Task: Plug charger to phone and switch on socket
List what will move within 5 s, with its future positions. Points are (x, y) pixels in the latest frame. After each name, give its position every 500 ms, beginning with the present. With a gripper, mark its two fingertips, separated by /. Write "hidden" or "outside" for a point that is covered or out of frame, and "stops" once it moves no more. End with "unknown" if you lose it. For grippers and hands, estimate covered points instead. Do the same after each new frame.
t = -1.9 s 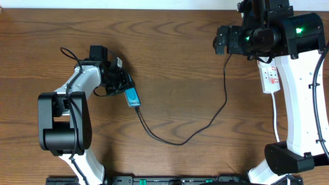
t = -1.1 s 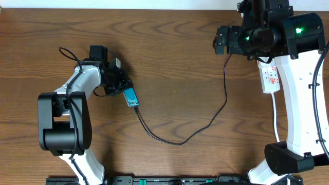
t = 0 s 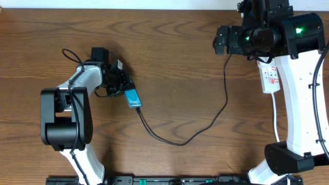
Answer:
black charger cable: (219, 113) (221, 113) (223, 114) (224, 114) stops
robot's left gripper: (132, 89)/(134, 87) (131, 90)/(136, 86) (131, 92)/(138, 87) (130, 94)/(137, 89) (129, 96)/(137, 91) (126, 99)/(134, 93) (122, 98)/(132, 92) (102, 71)/(123, 63) (94, 72)/(118, 65) (95, 72)/(118, 65) (98, 74)/(120, 65)
robot's right gripper: (215, 44)/(245, 46) (215, 44)/(245, 46) (215, 44)/(245, 46) (215, 44)/(245, 46) (215, 44)/(245, 46) (215, 44)/(245, 46) (215, 44)/(245, 46) (222, 42)/(253, 45) (296, 33)/(320, 50) (284, 46)/(293, 63) (274, 57)/(284, 70)

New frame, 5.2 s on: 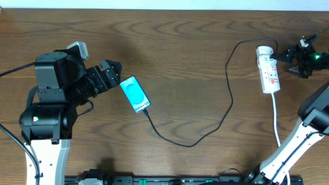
robot's right gripper: (275, 58)/(286, 69) (265, 55)/(279, 64) (264, 56)/(278, 65) (265, 57)/(279, 66) (264, 57)/(279, 66) (261, 60)/(276, 69) (260, 59)/(275, 69) (260, 58)/(274, 68) stops

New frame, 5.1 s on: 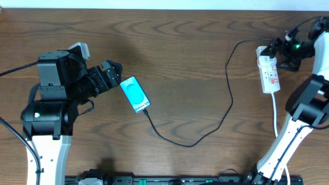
robot's left gripper: (99, 76)/(121, 67) (97, 76)/(120, 66) (97, 76)/(120, 66) (97, 76)/(120, 66) (97, 76)/(120, 66) (87, 92)/(111, 82) (66, 97)/(92, 91) (69, 100)/(92, 95) (81, 114)/(102, 105) stops
robot's right gripper: (263, 54)/(278, 66) (289, 34)/(319, 44) (302, 45)/outside stops

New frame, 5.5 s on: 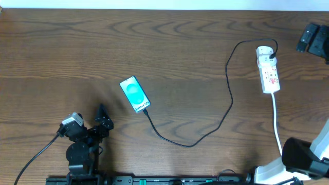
robot's left gripper: (81, 114)/(102, 105) (81, 114)/(102, 106) (81, 114)/(102, 106) (81, 114)/(102, 106) (81, 114)/(102, 106) (81, 114)/(102, 106) (81, 114)/(102, 106) (78, 115)/(99, 106) (63, 120)/(86, 107) (81, 109)/(108, 109) (87, 108)/(113, 110)
robot's right gripper: (302, 40)/outside (243, 20)/(274, 25) (238, 68)/(267, 68) (235, 98)/(262, 97) (237, 104)/(263, 105) stops

